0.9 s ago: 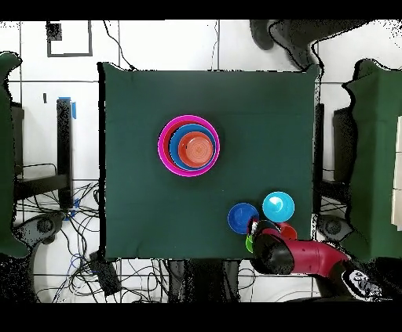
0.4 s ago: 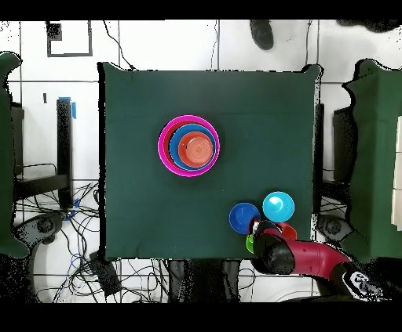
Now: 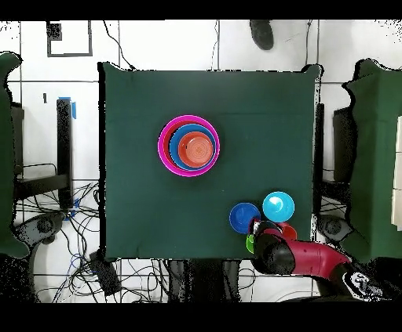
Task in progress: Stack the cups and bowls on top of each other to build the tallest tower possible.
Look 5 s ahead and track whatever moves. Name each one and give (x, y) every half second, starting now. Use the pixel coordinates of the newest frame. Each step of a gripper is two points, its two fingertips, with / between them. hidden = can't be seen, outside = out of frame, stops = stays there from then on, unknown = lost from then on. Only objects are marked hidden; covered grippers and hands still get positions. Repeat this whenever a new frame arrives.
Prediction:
dark blue cup: (245, 218) (246, 218) (246, 218) (250, 216) (253, 213) (258, 208) (265, 204) (263, 196) (247, 191) (245, 193) (246, 200)
light blue cup: (278, 207) (278, 205) (278, 204) (280, 204) (282, 202) (285, 200) (287, 199) (284, 198) (280, 199) stops
gripper: (257, 217)/(268, 220) (258, 216)/(269, 219) (259, 215)/(270, 218) (265, 216)/(265, 216) (266, 215)/(266, 215) (273, 210)/(273, 210) (281, 207)/(281, 207) (282, 198)/(282, 198) (261, 192)/(261, 192) (262, 194)/(262, 194) (263, 204)/(263, 204)

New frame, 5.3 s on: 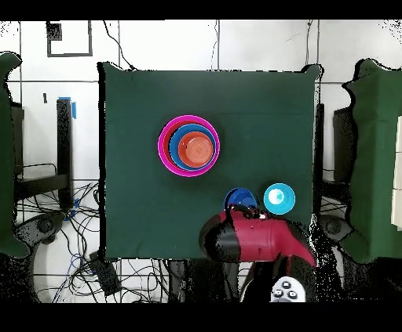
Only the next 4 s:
dark blue cup: (241, 204) (241, 208) (241, 216) (251, 220) (267, 215) (265, 209) (259, 206) (271, 206) (279, 214)
gripper: (255, 207)/(255, 207) (254, 213)/(254, 213) (256, 223)/(256, 223) (266, 228)/(266, 228) (285, 224)/(285, 224) (283, 215)/(283, 215) (272, 211)/(272, 211) (291, 213)/(291, 213) (293, 221)/(293, 221)

